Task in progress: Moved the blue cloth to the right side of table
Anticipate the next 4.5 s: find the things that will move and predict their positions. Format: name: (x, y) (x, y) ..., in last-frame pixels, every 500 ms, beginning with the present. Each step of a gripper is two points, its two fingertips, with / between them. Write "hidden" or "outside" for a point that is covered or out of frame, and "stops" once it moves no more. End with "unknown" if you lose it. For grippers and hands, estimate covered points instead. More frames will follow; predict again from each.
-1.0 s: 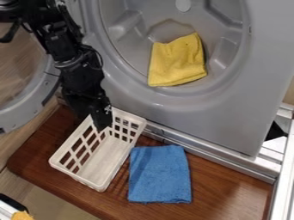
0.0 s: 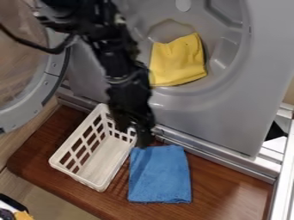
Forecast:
blue cloth: (160, 175) (160, 175) (160, 175) (160, 175) (160, 175) (169, 177) (184, 180) (204, 191) stops
black robot gripper: (143, 147)/(123, 131) (169, 170)/(150, 151) (175, 185)/(159, 164) (171, 190)/(156, 168) (168, 194)/(153, 172) (177, 198)/(161, 175) (194, 201)/(178, 177) (229, 218)/(214, 192) (234, 218)/(219, 193) (230, 213)/(214, 181)

